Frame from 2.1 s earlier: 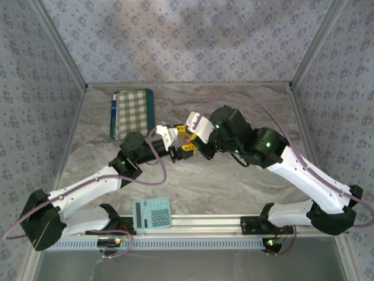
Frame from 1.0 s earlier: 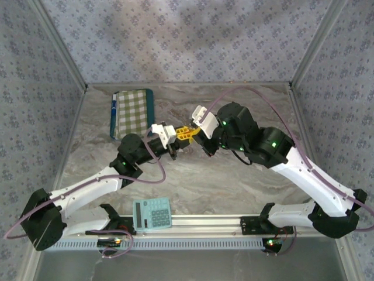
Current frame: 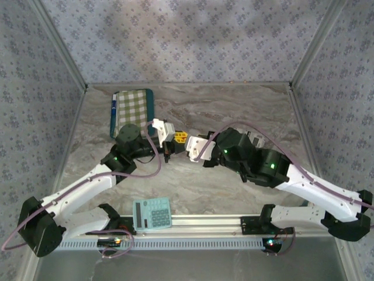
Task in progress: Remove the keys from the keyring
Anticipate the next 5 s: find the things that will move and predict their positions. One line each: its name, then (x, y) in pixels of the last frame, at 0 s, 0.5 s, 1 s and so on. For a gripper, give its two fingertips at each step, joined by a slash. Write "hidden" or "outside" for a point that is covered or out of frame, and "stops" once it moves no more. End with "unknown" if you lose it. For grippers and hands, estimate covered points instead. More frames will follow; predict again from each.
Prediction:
keyring with key and red tag: (186, 139) (186, 137) (185, 137) (185, 138) (186, 142) (185, 143) (184, 136) (187, 129) (194, 125) (198, 122) (196, 118)
robot's left gripper: (191, 138)/(191, 139) (190, 137)/(191, 138) (189, 136)/(190, 137) (192, 141)/(192, 142) (192, 146)/(192, 146) (191, 147)/(191, 148) (189, 135)/(191, 139) (190, 128)/(194, 142) (178, 122)/(186, 137) (162, 85)/(171, 94) (176, 111)/(184, 127)
robot's right gripper: (195, 141)/(195, 141) (194, 142)/(194, 142) (191, 138)/(191, 137) (189, 141)/(189, 141) (190, 145)/(190, 145) (188, 147)/(188, 147) (189, 135)/(189, 135) (196, 125)/(196, 125) (205, 117)/(205, 117) (200, 124)/(200, 124) (200, 115)/(200, 115)

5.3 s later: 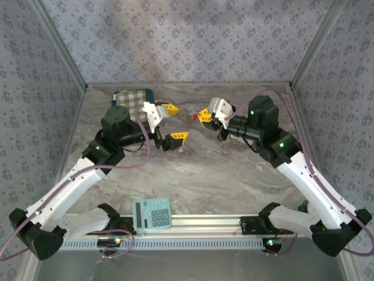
robot's left gripper: (179, 111)/(188, 132) (186, 115)/(194, 137) (187, 114)/(195, 136) (188, 115)/(195, 137) (190, 117)/(197, 139) (179, 111)/(189, 133) (172, 112)/(183, 131) (191, 111)/(199, 129) (195, 113)/(199, 125) (197, 118)/(198, 121) (197, 116)/(200, 125)

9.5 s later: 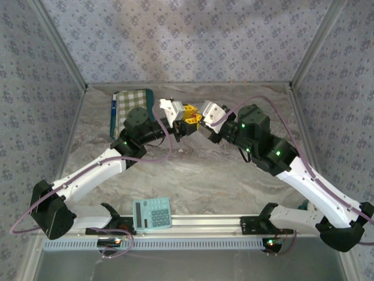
keyring with key and red tag: (195, 114) (194, 114) (193, 115) (193, 119) (192, 123) (191, 126) (190, 131) (189, 133) (187, 131) (186, 129) (188, 125)
robot's left gripper: (198, 110)/(201, 118) (198, 112)/(199, 113) (197, 114)/(197, 115) (197, 119)/(198, 119) (198, 121)/(198, 122) (197, 128)/(197, 129) (196, 135)/(196, 136) (194, 139)/(194, 139) (193, 139)/(194, 140) (190, 127)/(191, 132) (186, 120)/(191, 133)
robot's right gripper: (198, 115)/(198, 115) (196, 116)/(196, 116) (198, 116)/(198, 116) (197, 124)/(197, 124) (196, 126)/(196, 126) (193, 128)/(193, 128) (193, 134)/(193, 134) (193, 138)/(193, 137) (193, 138)/(193, 138) (194, 129)/(194, 129) (195, 126)/(195, 126)

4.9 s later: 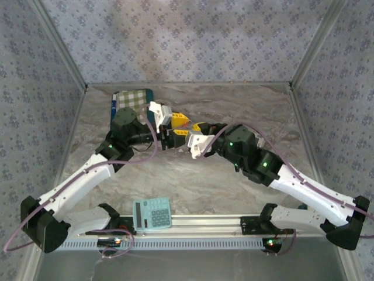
keyring with key and red tag: (186, 125) (192, 126) (198, 125) (200, 118) (203, 112) (204, 112) (202, 116) (201, 121) (198, 125) stops
robot's left gripper: (189, 121)/(192, 132) (171, 112)/(179, 126) (171, 101)/(178, 114) (174, 105)/(182, 121) (179, 107)/(187, 122) (183, 106)/(190, 120) (175, 98)/(182, 108) (178, 100)/(183, 114) (186, 101)/(188, 117) (193, 110)/(192, 126) (196, 118)/(194, 133)
robot's right gripper: (194, 127)/(194, 127) (203, 122)/(203, 122) (204, 126)/(204, 126) (205, 116)/(206, 116) (209, 110)/(209, 110) (208, 113)/(208, 112) (206, 117)/(206, 117) (204, 122)/(204, 122) (204, 127)/(204, 127) stops

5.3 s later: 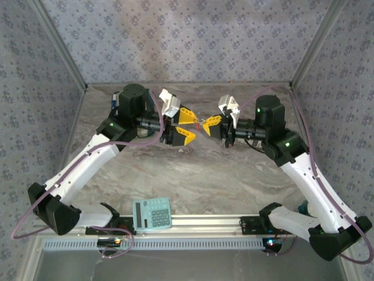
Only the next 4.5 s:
robot's left gripper: (197, 122)/(195, 136) (199, 123)/(198, 138) (188, 117)/(192, 134) (193, 112)/(197, 127) (202, 113)/(206, 129) (205, 117)/(207, 126) (207, 123)/(207, 123) (203, 120)/(203, 121) (202, 119)/(202, 119) (202, 122)/(202, 123)

